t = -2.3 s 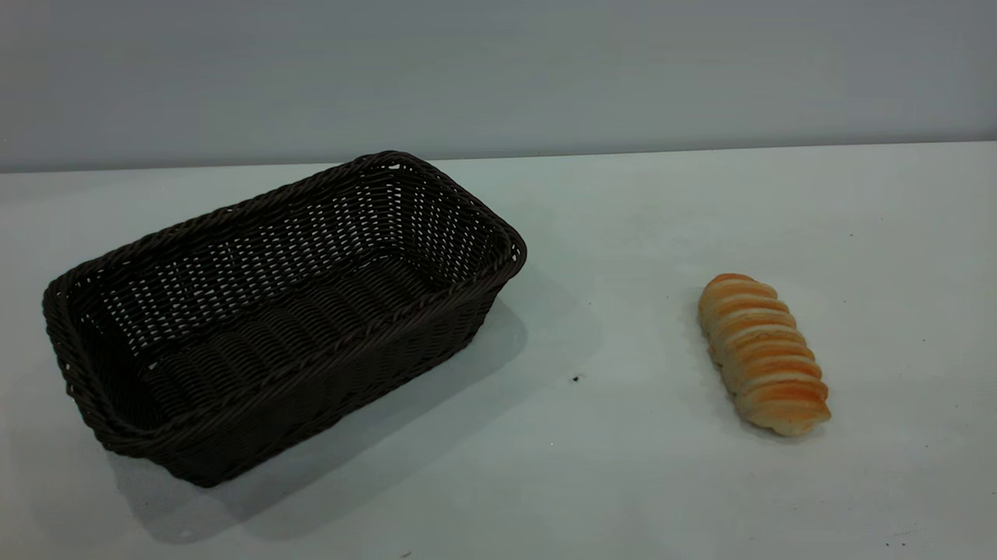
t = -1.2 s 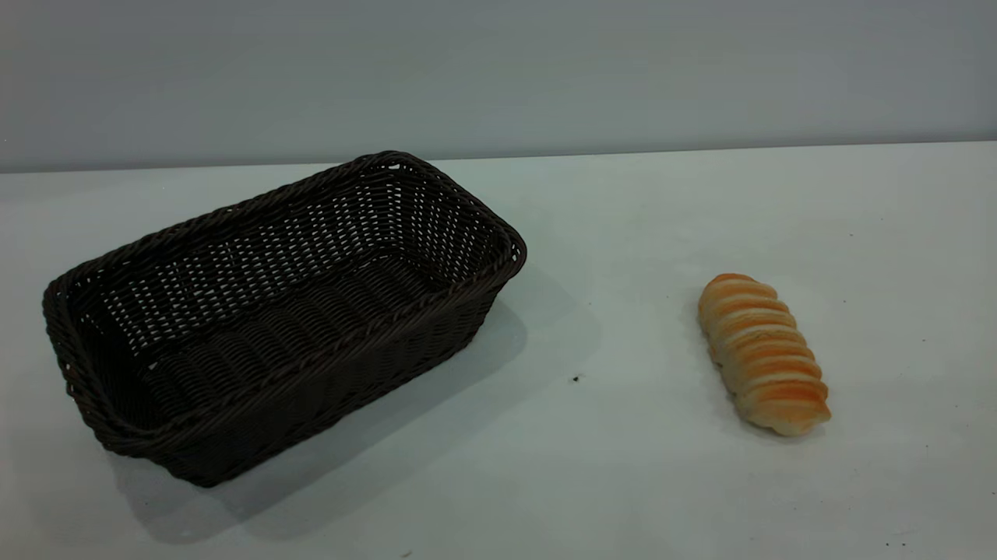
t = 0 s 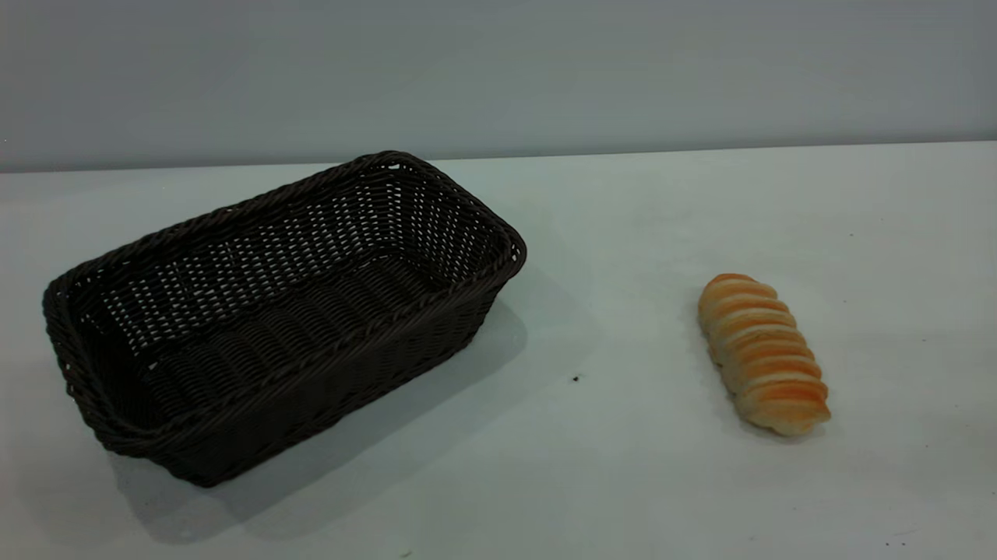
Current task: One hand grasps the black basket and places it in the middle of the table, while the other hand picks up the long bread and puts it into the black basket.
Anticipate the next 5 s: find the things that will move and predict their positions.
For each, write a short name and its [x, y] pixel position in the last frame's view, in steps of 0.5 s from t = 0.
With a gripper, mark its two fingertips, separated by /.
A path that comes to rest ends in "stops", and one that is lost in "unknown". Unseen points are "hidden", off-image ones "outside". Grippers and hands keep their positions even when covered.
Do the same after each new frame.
black wicker basket: [285, 317] [285, 317] [285, 317] [285, 317] [285, 317] [291, 312] [312, 294] [383, 277] [427, 305] [441, 314] [445, 314]
robot's left gripper: outside outside outside outside/[79, 329] [74, 402]/[148, 366] [141, 428]/[179, 407] [137, 345]/[173, 322] [201, 273]/[238, 259] [265, 284]/[298, 275] [272, 323]/[305, 311] [275, 350]/[308, 339]

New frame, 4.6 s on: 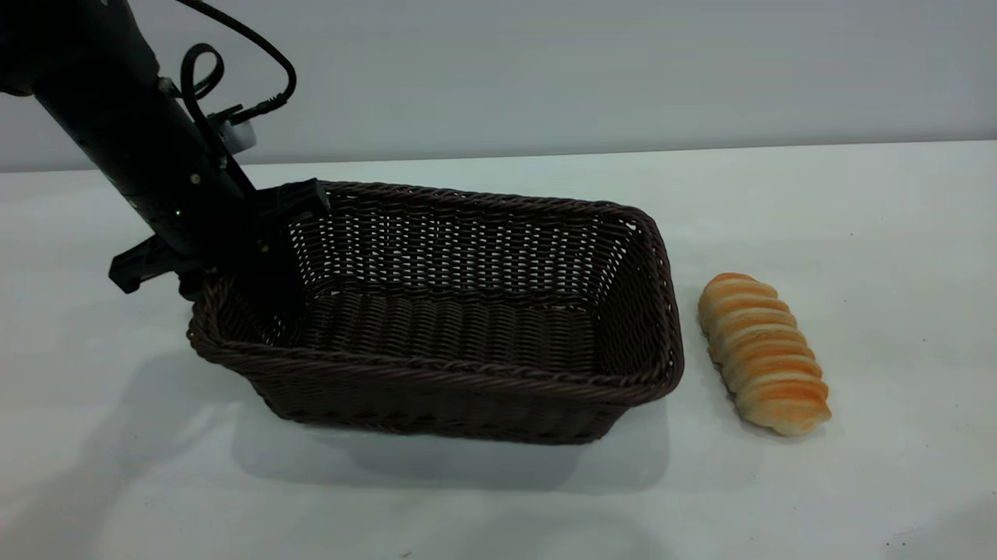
long ridged bread: [763, 353] [763, 353] [763, 353] [763, 353] [763, 353] [765, 354] [679, 342] [581, 328] [538, 321] [554, 324] [567, 325]
robot's left gripper: [273, 322]/[306, 309] [276, 350]/[308, 338] [253, 297]/[320, 272] [178, 154]/[250, 137] [113, 21]/outside outside [75, 8]/outside [78, 9]/outside [60, 18]/[134, 3] outside outside
robot's right gripper: outside outside outside outside [846, 215]/[896, 222] [768, 357]/[812, 352] [790, 315]/[794, 315] [612, 225]/[617, 224] [556, 233]/[597, 223] [948, 221]/outside outside

